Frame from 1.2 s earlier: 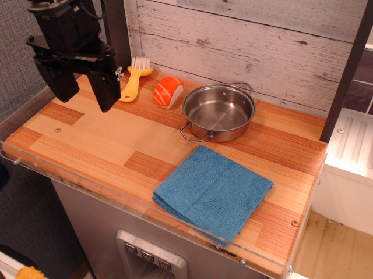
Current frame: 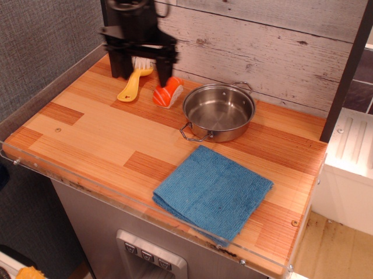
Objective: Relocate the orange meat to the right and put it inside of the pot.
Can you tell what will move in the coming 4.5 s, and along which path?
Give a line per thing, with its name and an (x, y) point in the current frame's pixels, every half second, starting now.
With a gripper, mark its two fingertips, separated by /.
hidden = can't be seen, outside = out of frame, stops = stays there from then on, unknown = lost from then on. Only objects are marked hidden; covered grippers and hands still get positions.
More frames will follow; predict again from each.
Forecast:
orange salmon sushi: (168, 92) (168, 92) (167, 92) (167, 87) (167, 78) (198, 61) (219, 90) (217, 108) (210, 115) (210, 115)
black robot gripper: (125, 78)/(163, 87) (145, 87)/(181, 92) (149, 95)/(183, 98) (150, 90)/(181, 93) (152, 81)/(178, 83) (185, 66)/(212, 69) (205, 94)/(234, 99) (209, 105)/(242, 112) (181, 94)/(220, 101) (126, 67)/(167, 74)

